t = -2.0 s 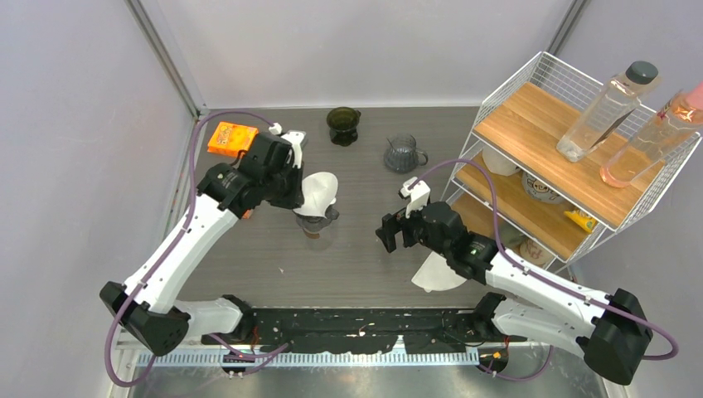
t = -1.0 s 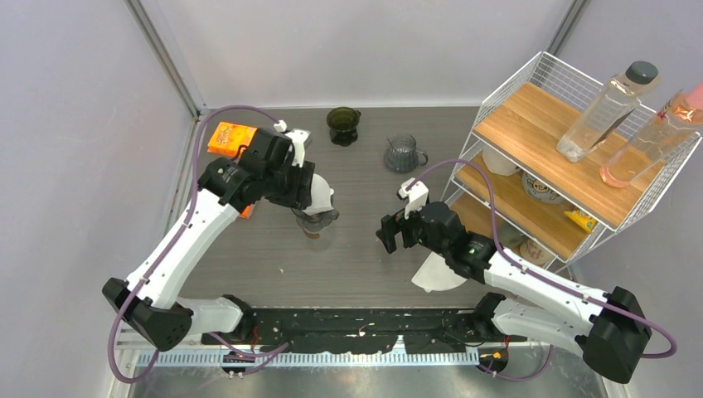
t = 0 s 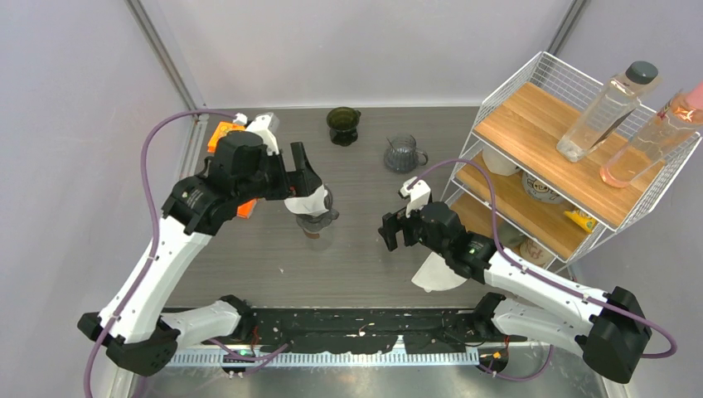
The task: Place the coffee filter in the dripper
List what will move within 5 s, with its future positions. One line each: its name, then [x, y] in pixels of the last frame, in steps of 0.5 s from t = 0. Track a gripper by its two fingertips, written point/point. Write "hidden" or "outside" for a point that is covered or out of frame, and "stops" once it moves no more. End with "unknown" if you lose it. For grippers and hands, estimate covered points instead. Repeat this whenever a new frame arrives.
robot's left gripper: [287, 183]/[321, 180] [304, 191]/[311, 189] [311, 196]/[314, 196] [315, 204]/[316, 204] [316, 202]/[317, 202] [317, 208]/[318, 208] [314, 209]/[321, 209] stops

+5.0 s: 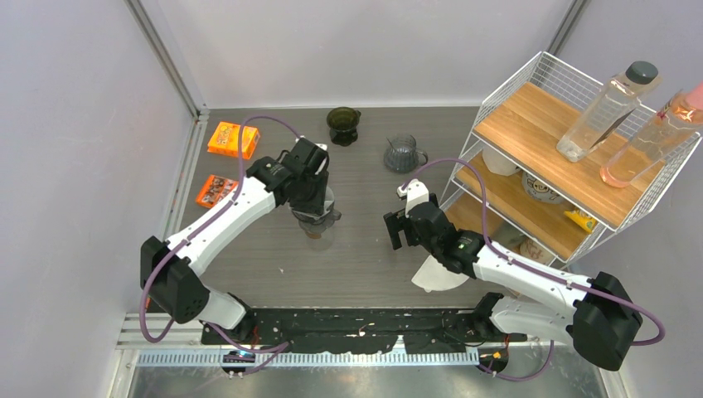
robot's left gripper: [313, 210]/[323, 211] [314, 210]/[323, 211] [316, 211]/[323, 212] [310, 203]/[320, 204] [272, 171]/[309, 173] [226, 161]/[264, 151] [237, 174]/[269, 161] [247, 182]/[275, 168] stops
robot's right gripper: [391, 230]/[419, 217] [391, 230]/[419, 217] [391, 230]/[419, 217] [391, 230]/[419, 217] [392, 229]/[421, 216] [394, 224]/[423, 212] [380, 217]/[409, 204] [348, 177]/[378, 164] [341, 113]/[371, 114] [342, 110]/[365, 117] [342, 119]/[360, 127]

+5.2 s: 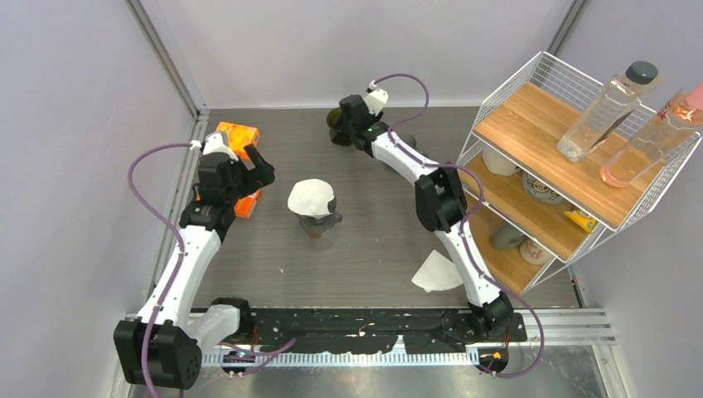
dark green coffee dripper: [343, 125] [343, 125] [346, 124] [350, 123] [369, 125] [395, 130] stops
robot's right gripper: [343, 119]/[359, 127] [345, 125]/[355, 132] [349, 129]/[351, 130] [356, 126]/[358, 127] [381, 121]/[384, 122] [408, 127]/[411, 128] [411, 130]/[413, 131] [412, 128]/[415, 129] [411, 129]/[417, 132] [413, 131]/[418, 134] [416, 130]/[423, 133]

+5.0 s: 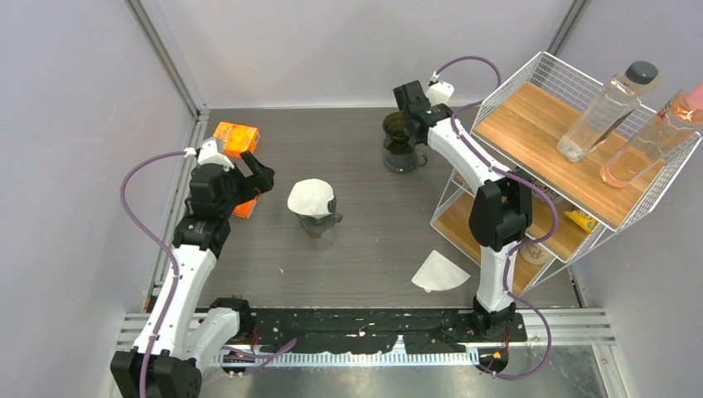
flat white paper coffee filter: [439, 274] [439, 274] [439, 274] [439, 274] [439, 274] [439, 274] [437, 274] [427, 269] [417, 252] [397, 216] [360, 173]
robot's left gripper: [243, 182]/[271, 170] [244, 182]/[272, 170] [243, 182]/[271, 170] [244, 181]/[272, 170] [246, 181]/[274, 170] [248, 181]/[276, 170] [249, 181]/[276, 170] [249, 181]/[276, 170] [253, 180]/[280, 171] [257, 176]/[283, 170] [292, 157]/[312, 162]
robot's right gripper: [416, 130]/[423, 133] [401, 114]/[429, 122] [364, 138]/[398, 131] [370, 202]/[403, 193] [394, 264]/[426, 255] [413, 284]/[442, 281] [411, 283]/[432, 284] [413, 281]/[419, 281] [412, 267]/[413, 267] [395, 229]/[395, 229] [365, 186]/[365, 186]

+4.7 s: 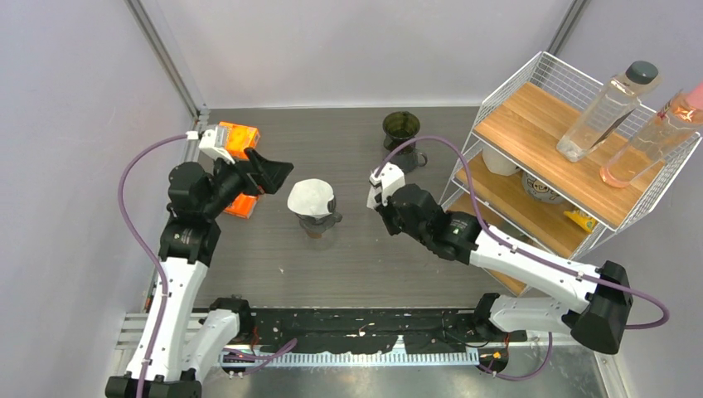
flat white paper coffee filter: [381, 194] [348, 163] [337, 165] [333, 161] [333, 157] [324, 155] [312, 152] [306, 153] stops
robot's left gripper: [267, 163]/[292, 163] [306, 157]/[325, 160] [319, 158]/[336, 155] [330, 155]/[337, 153] [334, 158]/[334, 158] [325, 159]/[325, 159] [310, 157]/[310, 157] [302, 159]/[303, 159] stops
robot's right gripper: [381, 211]/[381, 210] [351, 176]/[352, 175] [344, 178]/[344, 177] [346, 176]/[346, 175] [343, 178]/[346, 169] [358, 196]/[382, 167] [348, 182]/[376, 166] [327, 172]/[351, 163] [325, 171]/[346, 163] [322, 172]/[340, 162] [319, 175]/[335, 165]

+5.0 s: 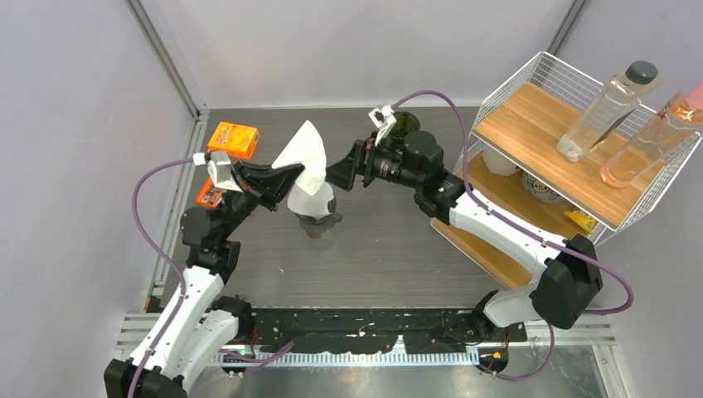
flat white paper coffee filter: [304, 155] [308, 158] [306, 163] [306, 163] [306, 162] [306, 159] [306, 163] [308, 165] stops
robot's right gripper: [319, 175]/[335, 165] [315, 176]/[326, 165] [311, 175]/[316, 167] [312, 172]/[314, 165] [319, 162]/[322, 157] [318, 160]/[320, 157] [318, 164]/[320, 160] [318, 172]/[319, 166] [325, 176]/[325, 168] [336, 177]/[340, 167] [334, 175]/[340, 167]

